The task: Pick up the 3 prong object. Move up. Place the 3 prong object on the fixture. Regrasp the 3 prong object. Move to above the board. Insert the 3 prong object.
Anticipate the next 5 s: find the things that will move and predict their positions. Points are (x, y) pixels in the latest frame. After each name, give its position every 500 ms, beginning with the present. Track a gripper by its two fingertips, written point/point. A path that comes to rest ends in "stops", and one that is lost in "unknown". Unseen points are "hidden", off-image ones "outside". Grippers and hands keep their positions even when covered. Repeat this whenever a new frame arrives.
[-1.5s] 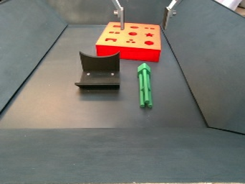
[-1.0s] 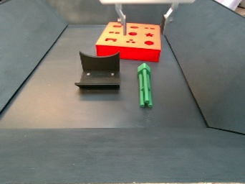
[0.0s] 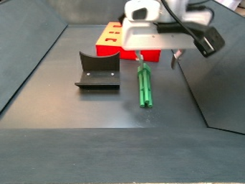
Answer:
green three-prong object: (145, 85) (145, 85) (145, 85) (147, 85) (147, 85) (154, 88) (152, 86) (152, 82) (153, 71) (154, 57) (153, 43)
gripper: (142, 68)/(169, 67) (135, 67)/(161, 69) (137, 72)/(162, 74) (141, 74)/(166, 76) (141, 74)/(166, 76) (148, 75)/(159, 76) (145, 73)/(156, 75) (144, 71)/(155, 72) (146, 60)/(158, 61) (147, 48)/(160, 49) (150, 29)/(164, 30)

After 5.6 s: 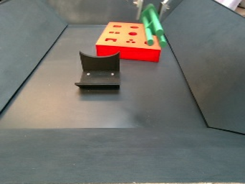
green three-prong object: (153, 25) (135, 25) (117, 24) (102, 25) (99, 28) (101, 30) (102, 33) (101, 45) (100, 58) (100, 61) (99, 64)
gripper: (140, 19)/(154, 21) (122, 20)/(138, 22) (106, 21)/(122, 24) (95, 15)/(109, 17) (92, 13)/(106, 14) (94, 12)/(107, 11) (94, 10)/(108, 9) (95, 27)/(108, 27) (95, 36)/(107, 36) (94, 36)/(107, 36) (84, 25)/(113, 25)

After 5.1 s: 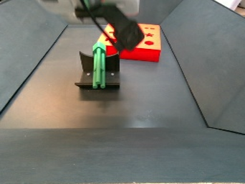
gripper: (84, 20)/(113, 21) outside outside outside outside outside outside outside outside (82, 13)/(114, 10) (85, 35)/(113, 33)

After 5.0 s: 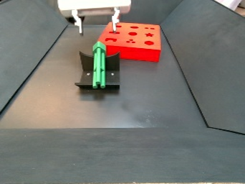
green three-prong object: (99, 65) (99, 65) (94, 50) (88, 30) (84, 16) hidden hidden hidden hidden hidden hidden
gripper: (85, 35)/(113, 33) (87, 51)/(114, 49) (90, 41)/(103, 41) (84, 19)/(97, 19) outside outside outside outside outside outside outside

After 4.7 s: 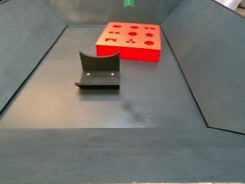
green three-prong object: hidden hidden (127, 1) (126, 2) (124, 3) (122, 6) (122, 9) (126, 11) (123, 16) (125, 16) (127, 17)

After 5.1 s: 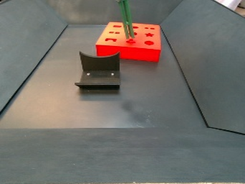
green three-prong object: (127, 17) (126, 17) (126, 18) (126, 18) (126, 18) (126, 19) (126, 20) (126, 20) (127, 21) (127, 24) (126, 24)
gripper: outside outside outside outside outside (118, 0)/outside (118, 1)/outside (119, 2)/outside (120, 3)/outside (119, 8)/(126, 4) (119, 8)/(126, 4)

